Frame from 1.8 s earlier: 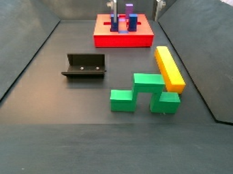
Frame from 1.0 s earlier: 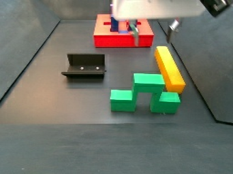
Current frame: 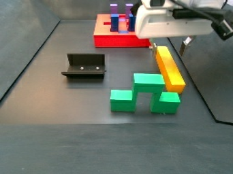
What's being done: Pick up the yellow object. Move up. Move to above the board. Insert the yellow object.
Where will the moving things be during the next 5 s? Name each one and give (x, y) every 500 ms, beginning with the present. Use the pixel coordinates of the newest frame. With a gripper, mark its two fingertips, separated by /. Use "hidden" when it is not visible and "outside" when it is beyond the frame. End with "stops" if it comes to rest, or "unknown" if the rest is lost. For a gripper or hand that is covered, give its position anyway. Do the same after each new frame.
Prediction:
yellow bar: (169, 68) (169, 68) (169, 68) (169, 68) (169, 68) (170, 68) (171, 68) (171, 67) (177, 54) (193, 17) hidden
gripper: (153, 56)/(180, 55) (157, 63)/(184, 61) (153, 66)/(179, 64) (154, 69)/(178, 68) (154, 69)/(178, 67) (162, 68)/(173, 67) (165, 68)/(176, 67) (162, 66)/(173, 66) (166, 56)/(178, 55) (177, 19)/(192, 19) outside

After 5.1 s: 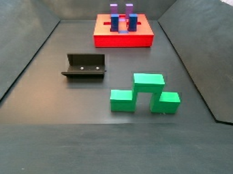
yellow bar: hidden hidden hidden hidden hidden (118, 0) (121, 7) (123, 8) (123, 10) (122, 16) (122, 19)
gripper: outside outside outside outside outside outside (117, 5)/(126, 5) (118, 8)/(127, 7) (118, 11)/(126, 10) (116, 17)/(125, 16) (116, 21)/(125, 20)

